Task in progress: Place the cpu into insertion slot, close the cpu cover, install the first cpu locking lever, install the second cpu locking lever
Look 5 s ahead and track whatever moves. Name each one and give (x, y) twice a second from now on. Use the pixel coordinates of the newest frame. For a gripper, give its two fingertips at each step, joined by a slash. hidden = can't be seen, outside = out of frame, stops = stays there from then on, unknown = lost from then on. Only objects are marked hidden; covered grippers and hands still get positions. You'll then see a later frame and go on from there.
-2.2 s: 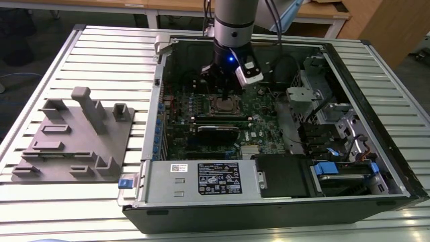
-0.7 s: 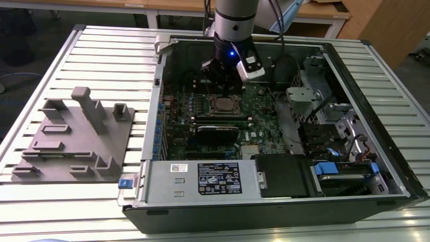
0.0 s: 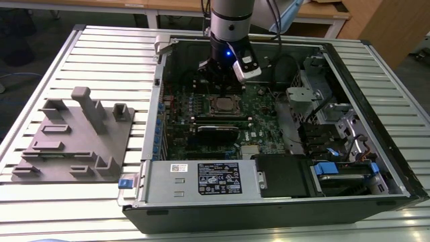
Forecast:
gripper: (223, 96)/(223, 96) (220, 96)/(219, 96) (217, 95)/(217, 95) (214, 95)/(214, 95) (211, 95)/(211, 95) stops

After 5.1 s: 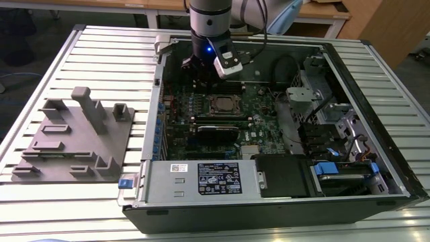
gripper: (209, 93)/(209, 93) (209, 93)/(209, 93) (208, 93)/(208, 93) (206, 93)/(206, 93) (205, 93)/(204, 93) (203, 93)/(203, 93) (202, 89)/(202, 89) (201, 86)/(201, 86) (201, 83)/(201, 83) stops

